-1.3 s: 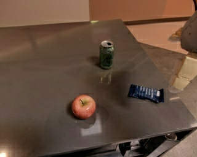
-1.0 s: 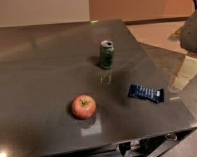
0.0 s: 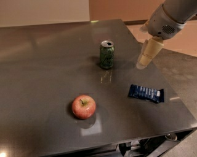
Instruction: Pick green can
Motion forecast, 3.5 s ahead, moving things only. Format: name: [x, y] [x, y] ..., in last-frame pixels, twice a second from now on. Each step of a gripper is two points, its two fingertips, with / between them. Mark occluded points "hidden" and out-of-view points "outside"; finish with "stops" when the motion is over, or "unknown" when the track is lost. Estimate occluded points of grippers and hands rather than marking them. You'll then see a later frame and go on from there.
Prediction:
green soda can: [107, 55] [107, 55] [107, 55] [107, 55] [107, 55] [106, 54] [106, 53] [106, 50]
robot gripper: [140, 67]/[142, 29] [126, 63]/[131, 30] [115, 63]/[121, 32] [108, 62]/[116, 33] [105, 59]/[111, 38] [104, 56]/[108, 42] [104, 54]/[107, 39] [104, 50]/[108, 35]

